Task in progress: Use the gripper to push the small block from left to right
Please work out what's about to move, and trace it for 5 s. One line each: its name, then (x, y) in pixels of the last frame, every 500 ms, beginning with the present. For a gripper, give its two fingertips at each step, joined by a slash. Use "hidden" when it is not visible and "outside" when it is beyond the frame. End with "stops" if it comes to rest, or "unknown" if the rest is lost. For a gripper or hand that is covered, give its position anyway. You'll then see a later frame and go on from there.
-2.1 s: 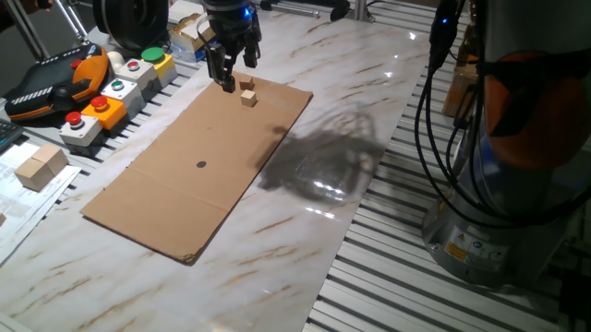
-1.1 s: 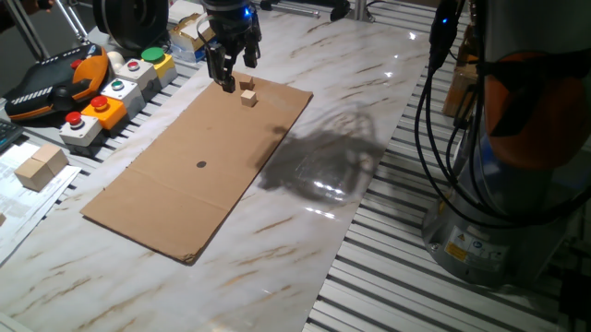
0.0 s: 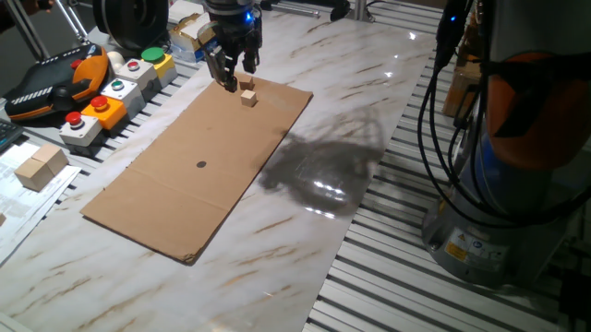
gripper: (232, 88)/(248, 74) (240, 89)/(243, 86) (246, 93)/(246, 93) (254, 94)/(254, 94) (260, 90)/(260, 90) (260, 85)/(260, 85) (263, 81)/(263, 81) (265, 79)/(265, 79) (266, 79)/(266, 79) (266, 79)/(266, 79) (263, 71)/(263, 71)

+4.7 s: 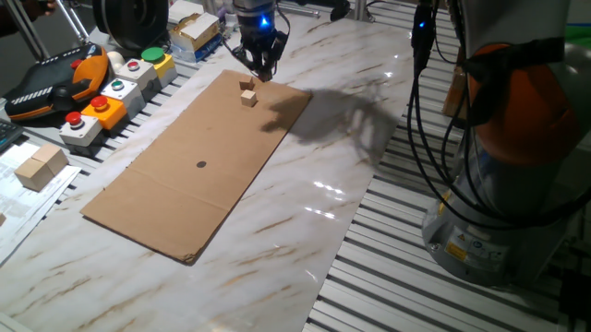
gripper: (265, 77)/(265, 77) (263, 70)/(263, 70) (262, 67)/(262, 67) (264, 61)/(264, 61) (269, 66)/(269, 66) (266, 69)/(266, 69) (263, 69)/(263, 69) (263, 69)/(263, 69) (258, 68)/(261, 68) (244, 67)/(263, 69) (240, 67)/(262, 72)

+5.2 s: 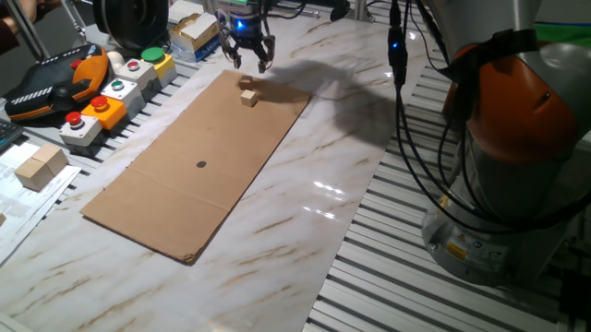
gripper: (238, 69)/(261, 73) (237, 74)/(259, 78) (237, 76)/(258, 80) (237, 79)/(258, 82) (237, 80)/(258, 83) (238, 81)/(258, 84) (243, 83)/(254, 85) (244, 80)/(255, 82) (249, 81)/(259, 83) (251, 85)/(261, 87) (251, 87)/(261, 90)

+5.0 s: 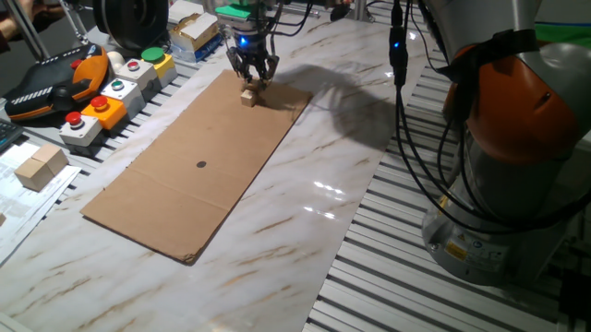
light wooden cube: (248, 99) (247, 100) (244, 102) (241, 105) (239, 108) (236, 111) (234, 114) (231, 117) stops
darker wooden cube: (254, 88) (252, 89) (249, 92) (247, 95) (244, 97) (242, 100) (240, 104) (238, 107) stops
gripper: (251, 87)/(261, 90) (249, 89)/(259, 92) (247, 92)/(256, 94) (244, 94)/(254, 96) (241, 97)/(251, 99) (238, 99)/(248, 102) (236, 103)/(246, 106) (235, 105)/(245, 108) stops

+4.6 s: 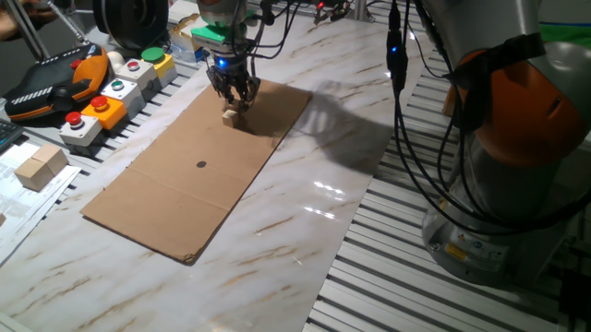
light wooden cube: (230, 118) (230, 118) (230, 118) (228, 120) (225, 124) (222, 128) (217, 133) (214, 136) (210, 140) (206, 144) (204, 147)
darker wooden cube: (237, 108) (238, 108) (238, 109) (235, 111) (232, 115) (229, 119) (224, 123) (221, 126) (217, 130) (214, 134) (211, 137)
gripper: (233, 106)/(243, 110) (233, 107)/(243, 110) (233, 106)/(243, 110) (231, 110)/(241, 113) (228, 114)/(238, 117) (224, 117)/(235, 121) (220, 120)/(230, 123) (217, 124)/(227, 128) (213, 127)/(223, 131) (210, 131)/(220, 135) (207, 135)/(217, 139)

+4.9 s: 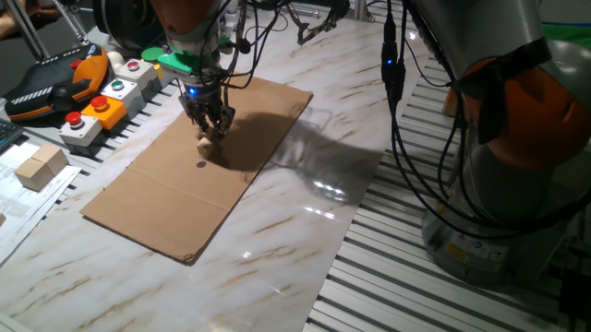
light wooden cube: (204, 147) (202, 150) (199, 153) (197, 155) (195, 158) (193, 161) (192, 161) (192, 161) (191, 162) (185, 167) (180, 173)
darker wooden cube: (211, 136) (209, 140) (207, 143) (205, 146) (202, 149) (199, 151) (199, 152) (201, 153) (200, 155) (193, 159) (187, 164)
gripper: (208, 134)/(218, 138) (206, 137)/(216, 142) (204, 139)/(214, 144) (203, 142)/(212, 147) (200, 145)/(210, 150) (198, 146)/(207, 152) (197, 147)/(207, 152) (197, 147)/(207, 152) (197, 147)/(207, 153) (190, 152)/(199, 158) (184, 157)/(194, 163)

